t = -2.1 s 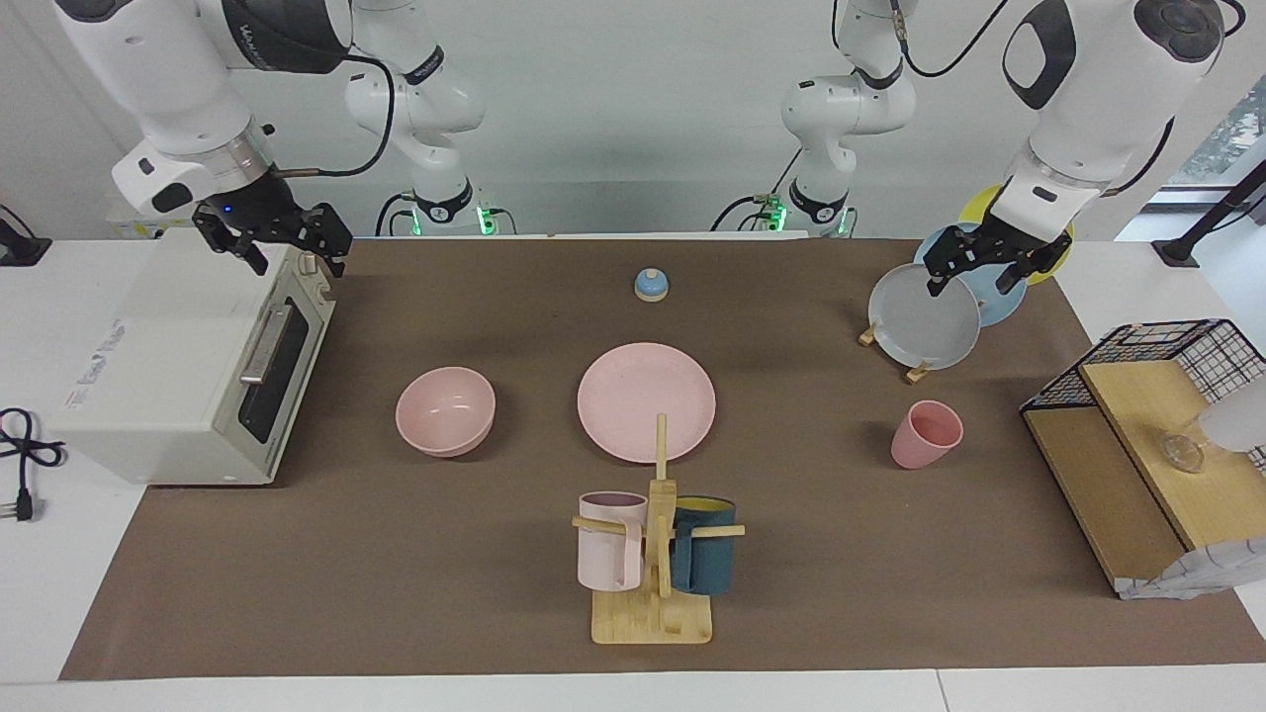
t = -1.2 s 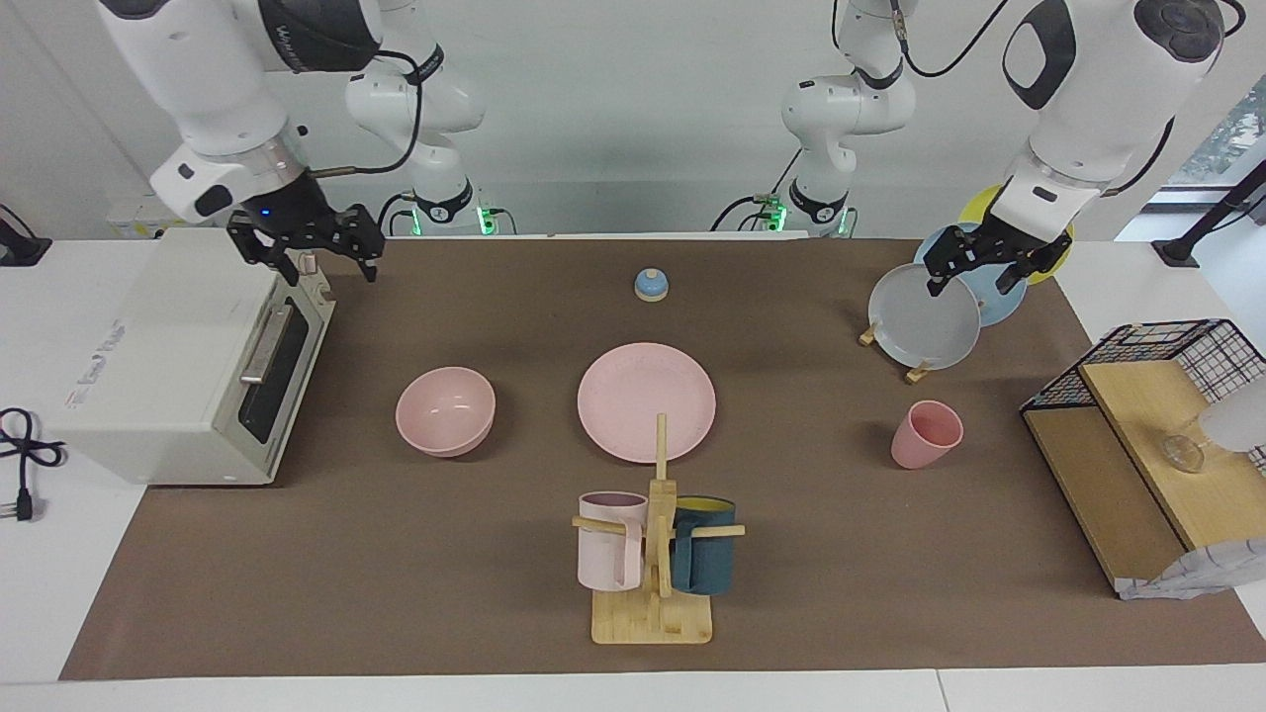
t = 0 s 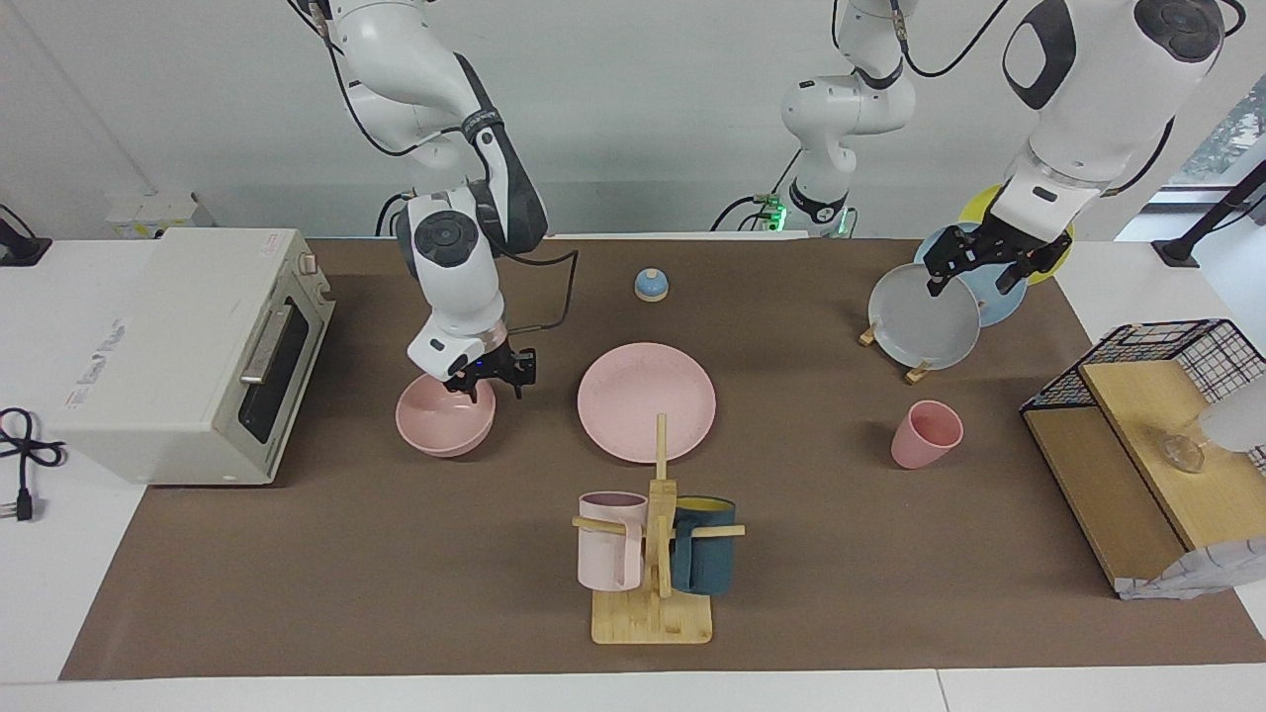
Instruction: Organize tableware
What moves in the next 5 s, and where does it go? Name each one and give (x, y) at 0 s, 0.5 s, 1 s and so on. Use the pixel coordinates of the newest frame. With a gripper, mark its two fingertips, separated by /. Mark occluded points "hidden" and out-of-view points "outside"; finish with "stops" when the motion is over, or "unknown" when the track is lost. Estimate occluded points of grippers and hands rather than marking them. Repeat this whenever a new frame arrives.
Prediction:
pink bowl: (445, 411) (445, 411) (449, 409) (525, 374) (643, 372) (641, 381) stops
robot's left gripper: (937, 292)/(1001, 289) (937, 292)/(1001, 289) (937, 292)/(1001, 289) (937, 292)/(1001, 289) (937, 292)/(1001, 289) (941, 294)/(1005, 290) (926, 378)/(985, 373) (903, 440)/(958, 434) (891, 442)/(944, 433) (884, 443)/(931, 435) (911, 442)/(915, 442)
robot's right gripper: (473, 399)/(518, 395) (479, 411)/(511, 408) (492, 407)/(495, 406) (576, 377)/(579, 377) (686, 377)/(690, 378) (684, 384)/(687, 384) (681, 384)/(689, 384) (597, 378)/(654, 382) (383, 329)/(456, 329) (294, 274)/(368, 273) (267, 279)/(338, 276)

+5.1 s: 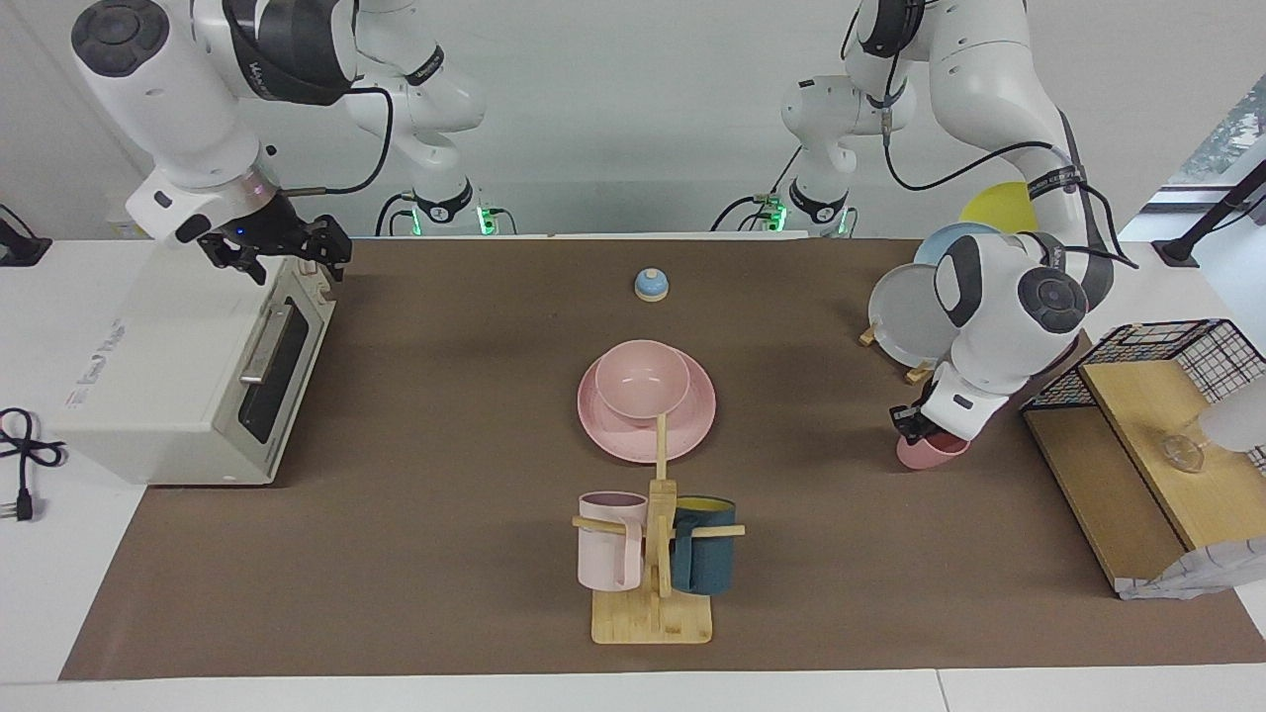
pink handleless cup: (934, 435) (880, 395) (772, 361) (658, 352) (651, 368) (650, 377) stops
robot's left gripper: (913, 442)/(916, 442) (897, 386)/(900, 386) (694, 346)/(697, 346) (628, 352)/(631, 352) (623, 369)/(626, 369) (624, 381)/(626, 380) (622, 385)/(625, 385) (610, 386)/(640, 381) (734, 319)/(797, 308) (924, 270)/(989, 265) (918, 265)/(983, 261)

